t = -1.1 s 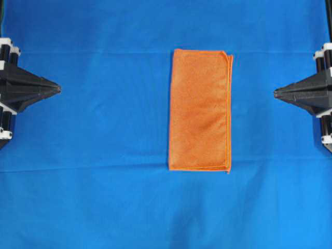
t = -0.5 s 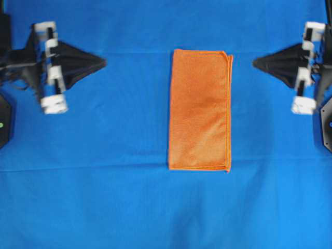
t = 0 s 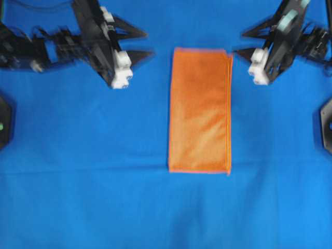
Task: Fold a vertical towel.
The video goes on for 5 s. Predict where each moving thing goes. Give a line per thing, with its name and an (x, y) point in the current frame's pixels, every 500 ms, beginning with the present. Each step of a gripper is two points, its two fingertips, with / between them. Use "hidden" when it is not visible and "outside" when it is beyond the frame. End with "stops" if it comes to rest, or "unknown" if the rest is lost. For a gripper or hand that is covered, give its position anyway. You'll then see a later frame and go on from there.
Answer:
orange towel: (200, 110) (200, 109) (201, 108) (200, 103) (198, 95) (199, 88) (200, 91) (198, 110) (198, 114) stops
robot's left gripper: (147, 34)/(155, 55) (164, 36)/(176, 60) (174, 44)/(184, 64) (177, 54)/(179, 58) (178, 37)/(180, 41) (178, 31)/(180, 35) (175, 43)/(177, 47) (168, 91)/(169, 96) (167, 120)/(167, 125) (170, 124)/(170, 129) (171, 117)/(171, 138)
robot's right gripper: (230, 57)/(244, 32) (221, 64)/(234, 43) (223, 62)/(234, 46) (225, 59)/(230, 52) (227, 47)/(233, 40) (228, 37)/(234, 29) (235, 49)/(239, 39) (233, 101)/(235, 91) (226, 126)/(228, 116) (225, 129)/(227, 120) (224, 143)/(227, 115)

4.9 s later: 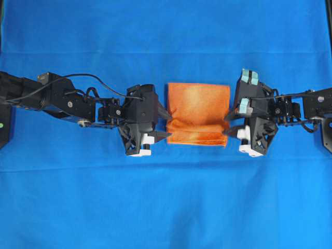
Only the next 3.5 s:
robot's left gripper: (171, 116)/(171, 136) (166, 131)/(164, 152) (142, 120)/(138, 146) (93, 98)/(89, 127) (42, 90)/(38, 117) (43, 86)/(41, 111) stops
robot's right gripper: (223, 139)/(227, 114) (227, 151)/(227, 122) (246, 135)/(244, 101) (287, 119)/(284, 81) (292, 117)/(291, 82) (288, 113)/(288, 80) stops

